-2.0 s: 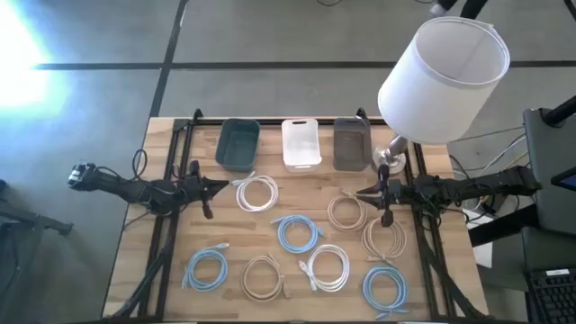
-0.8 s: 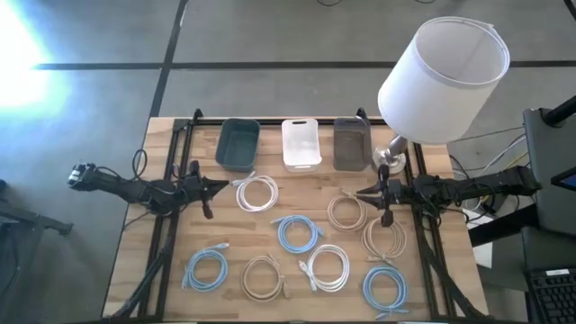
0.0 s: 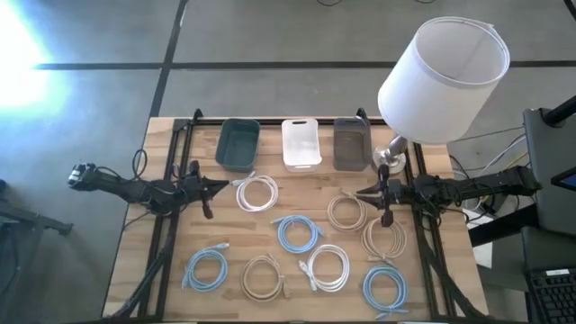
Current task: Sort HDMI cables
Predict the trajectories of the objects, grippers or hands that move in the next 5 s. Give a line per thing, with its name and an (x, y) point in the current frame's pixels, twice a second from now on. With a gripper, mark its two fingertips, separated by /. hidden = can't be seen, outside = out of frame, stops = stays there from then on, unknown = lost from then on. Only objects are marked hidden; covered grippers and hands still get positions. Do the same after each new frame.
robot's left gripper: (229, 184)/(229, 184) (229, 184)/(229, 184) (229, 184)/(229, 184) (229, 184)/(229, 184) (229, 184)/(229, 184) (229, 184)/(229, 184) (229, 184)/(229, 184) (229, 182)/(229, 183) (224, 168)/(227, 178) (235, 167)/(238, 178) (254, 178)/(257, 189)
robot's right gripper: (356, 197)/(356, 194) (356, 197)/(356, 194) (356, 197)/(356, 194) (356, 197)/(356, 194) (356, 197)/(356, 194) (356, 197)/(356, 194) (357, 195)/(357, 192) (361, 189)/(361, 185) (353, 190)/(353, 180) (341, 187)/(341, 176) (334, 191)/(335, 180)

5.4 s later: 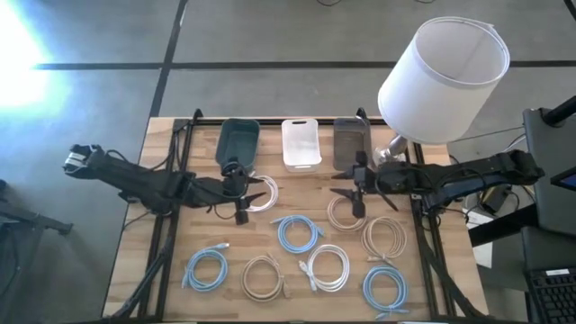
white coiled cable: (256, 193) (256, 193) (256, 193) (256, 193) (256, 192) (258, 190) (275, 189) (273, 172) (250, 153) (234, 141) (227, 133)
robot's left gripper: (263, 179)/(265, 190) (267, 179)/(270, 189) (272, 185)/(275, 194) (269, 197)/(273, 204) (267, 198)/(271, 206) (269, 202)/(270, 203) (283, 205)/(283, 206) (281, 190)/(281, 191) (268, 170)/(269, 171) (247, 157)/(248, 158) (245, 144)/(246, 145)

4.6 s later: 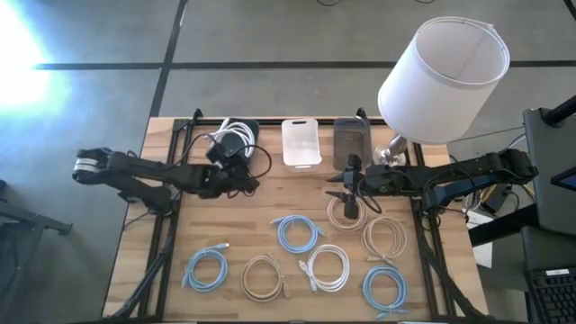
robot's left gripper: (248, 155)/(249, 155) (243, 142)/(244, 143) (243, 143)/(244, 144) (241, 142)/(247, 146) (243, 143)/(249, 147) (257, 148)/(262, 153) (263, 155)/(267, 160) (268, 167)/(271, 173) (271, 180)/(273, 186) (272, 202)/(273, 209) (273, 205)/(274, 212)
robot's right gripper: (326, 192)/(327, 182) (326, 192)/(327, 182) (326, 192)/(327, 182) (326, 192)/(327, 182) (327, 193)/(328, 183) (326, 203)/(326, 193) (322, 220)/(320, 213) (327, 239)/(325, 231) (332, 250)/(332, 243) (333, 251)/(332, 246) (325, 246)/(325, 245)

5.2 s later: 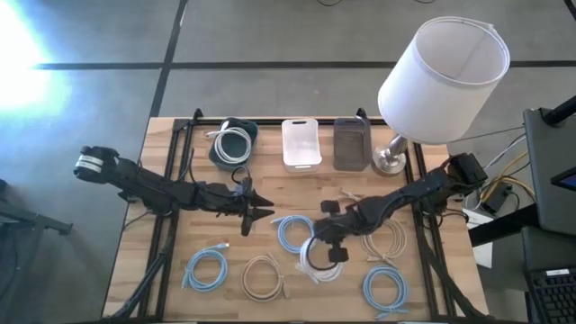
white coiled cable: (320, 259) (304, 232) (299, 224) (297, 221) (300, 216) (302, 211) (298, 199) (274, 168) (253, 145) (242, 143) (238, 146)
robot's left gripper: (274, 204)/(275, 211) (276, 204)/(277, 210) (289, 208)/(290, 214) (293, 211)/(294, 217) (293, 209)/(293, 210) (294, 204)/(295, 205) (292, 194)/(292, 195) (265, 166)/(266, 167) (238, 141)/(239, 142) (231, 143)/(232, 143) (232, 148)/(233, 149)
robot's right gripper: (319, 236)/(319, 236) (307, 210)/(307, 209) (303, 201)/(303, 200) (305, 201)/(305, 200) (305, 201)/(305, 198) (304, 205)/(305, 196) (315, 200)/(317, 191) (322, 198)/(324, 189) stops

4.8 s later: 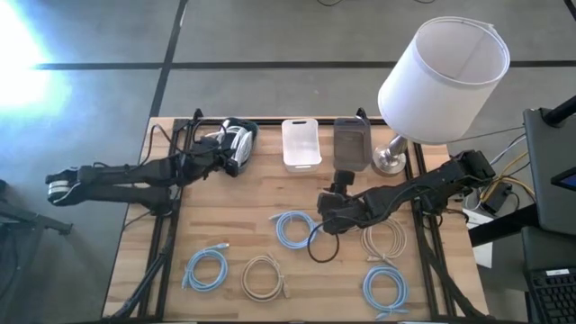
white coiled cable: (240, 147) (235, 146) (229, 146) stops
robot's left gripper: (233, 148)/(234, 149) (223, 147)/(228, 149) (213, 147)/(221, 151) (212, 136)/(220, 140) (239, 158)/(244, 163) (254, 170)/(258, 176) (267, 183)/(269, 190) (287, 197)/(288, 205) (297, 206)/(298, 215) stops
robot's right gripper: (323, 198)/(325, 189) (323, 198)/(325, 190) (323, 198)/(325, 190) (324, 199)/(326, 190) (324, 201)/(327, 192) (325, 203)/(326, 196) (324, 203)/(326, 196) (324, 203)/(326, 196) (326, 219)/(326, 212) (341, 217)/(342, 210) (357, 215)/(357, 210)

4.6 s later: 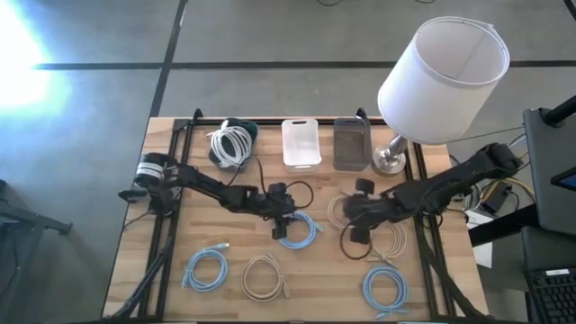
blue coiled cable: (295, 229) (302, 223) (308, 216) (313, 200) (309, 152) (299, 136) (296, 140) (297, 144) stops
robot's left gripper: (297, 210)/(298, 219) (296, 208)/(296, 217) (301, 209)/(301, 211) (311, 177)/(312, 179) (295, 133)/(297, 135) (282, 120)/(284, 122) (277, 125)/(279, 127) (276, 125)/(282, 129) (282, 129)/(287, 134) (309, 154)/(312, 160) (317, 176)/(318, 183)
robot's right gripper: (345, 215)/(345, 209) (359, 217)/(359, 212) (360, 220)/(360, 216) (359, 220)/(360, 216) (359, 220)/(359, 216) (359, 220)/(359, 216) (359, 220)/(359, 217) (359, 220)/(359, 216) (359, 220)/(359, 216) (345, 222)/(345, 218) (342, 243)/(341, 238)

